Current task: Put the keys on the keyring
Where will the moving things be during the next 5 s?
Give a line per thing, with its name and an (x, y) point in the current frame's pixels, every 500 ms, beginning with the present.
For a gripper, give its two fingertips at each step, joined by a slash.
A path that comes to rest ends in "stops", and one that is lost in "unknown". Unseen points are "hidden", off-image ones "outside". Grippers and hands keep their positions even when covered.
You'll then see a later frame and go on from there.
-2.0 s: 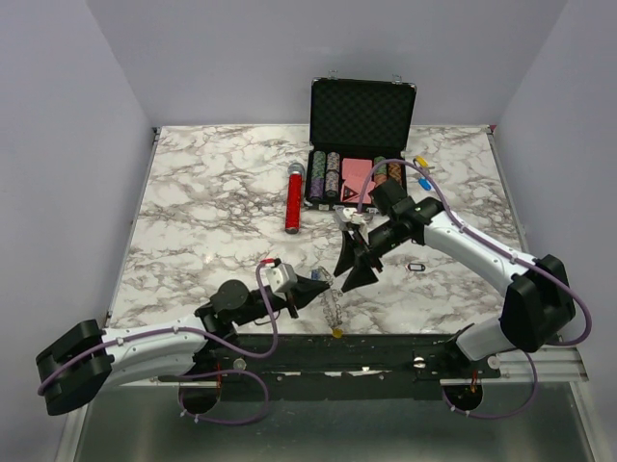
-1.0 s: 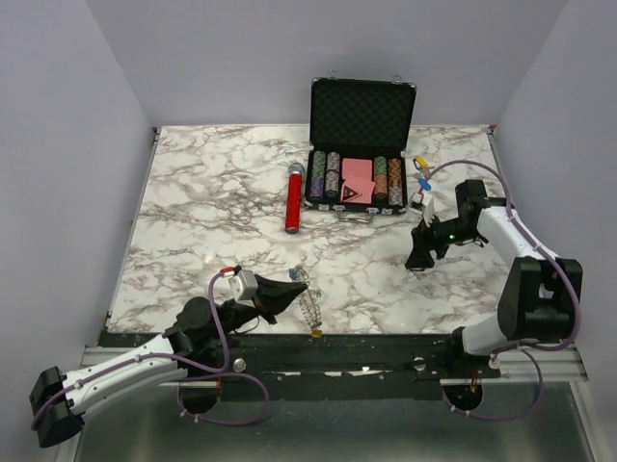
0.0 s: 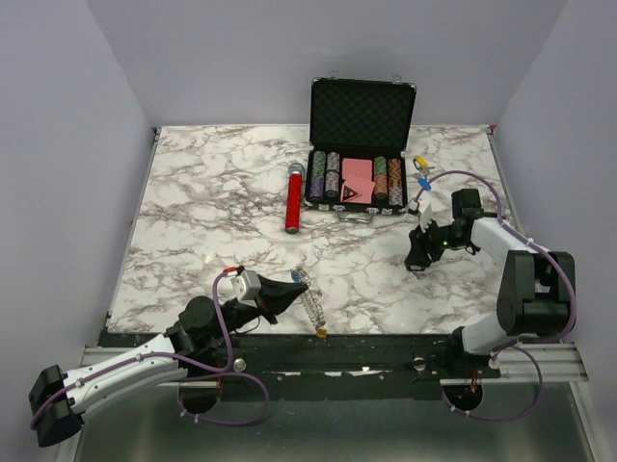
robot's right gripper: (406, 262)/(412, 253) (407, 263)/(412, 255) (406, 266)/(410, 259) (406, 267)/(410, 260) (405, 267)/(407, 263) stops

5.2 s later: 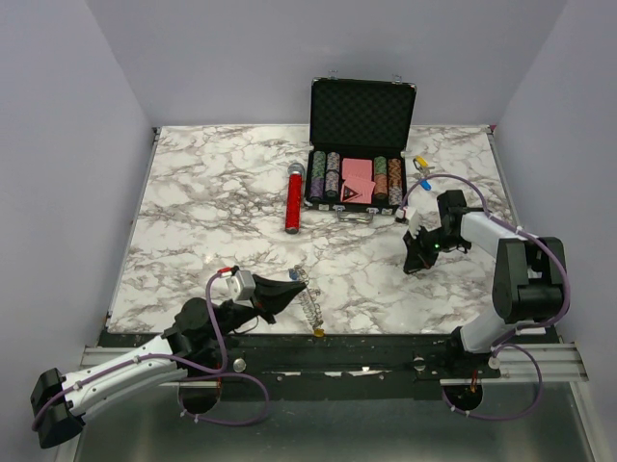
large metal keyring with small rings and blue and yellow tags: (308, 299) (307, 299) (307, 299) (307, 299) (309, 299) (315, 299) (323, 296) (327, 294) (324, 296) (321, 296) (319, 295)
key with black tag: (413, 269) (401, 266) (393, 255) (375, 270) (362, 283) (358, 287) (351, 283) (342, 278) (340, 283) (336, 281) (332, 274)
robot's left gripper: (305, 284)/(305, 284) (304, 283)/(304, 283) (304, 284)/(304, 284) (304, 283)/(304, 283) (304, 282)/(304, 282) (314, 287)/(314, 287) (323, 282)/(323, 282) (325, 278)/(325, 278) (323, 280)/(323, 280) (317, 289)/(317, 289) (315, 283)/(315, 283)
robot's right gripper: (406, 267)/(406, 267) (402, 258)/(402, 258) (395, 248)/(395, 248) (375, 262)/(375, 262) (362, 278)/(362, 278) (358, 282)/(358, 282) (352, 276)/(352, 276) (341, 270)/(341, 270) (336, 276)/(336, 276) (342, 269)/(342, 269) (343, 273)/(343, 273)

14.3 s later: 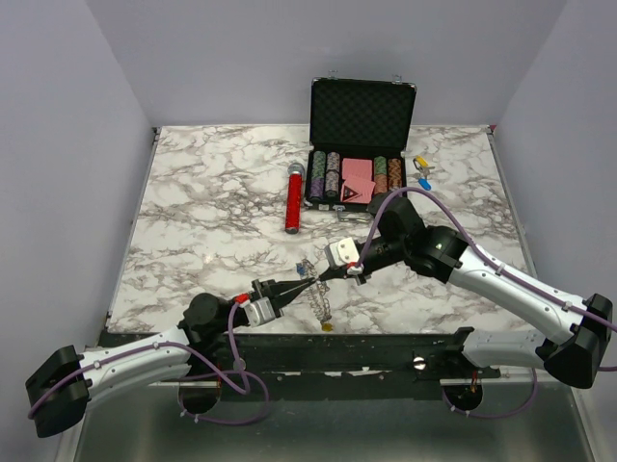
key with black tag: (320, 280) (321, 281) (321, 283) (319, 278) (322, 280) (330, 281) (333, 290) (329, 286) stops
robot's left gripper: (315, 280)/(315, 280) (314, 280)/(314, 280) (311, 277)/(311, 277) (310, 277)/(310, 277) (312, 280)/(312, 280) (318, 290)/(318, 290) stops
robot's right gripper: (319, 278)/(319, 278) (320, 278)/(320, 278) (321, 280)/(321, 280) (319, 276)/(319, 276) (322, 276)/(322, 276) (331, 277)/(331, 277) (332, 284)/(332, 284) (329, 283)/(329, 283) stops

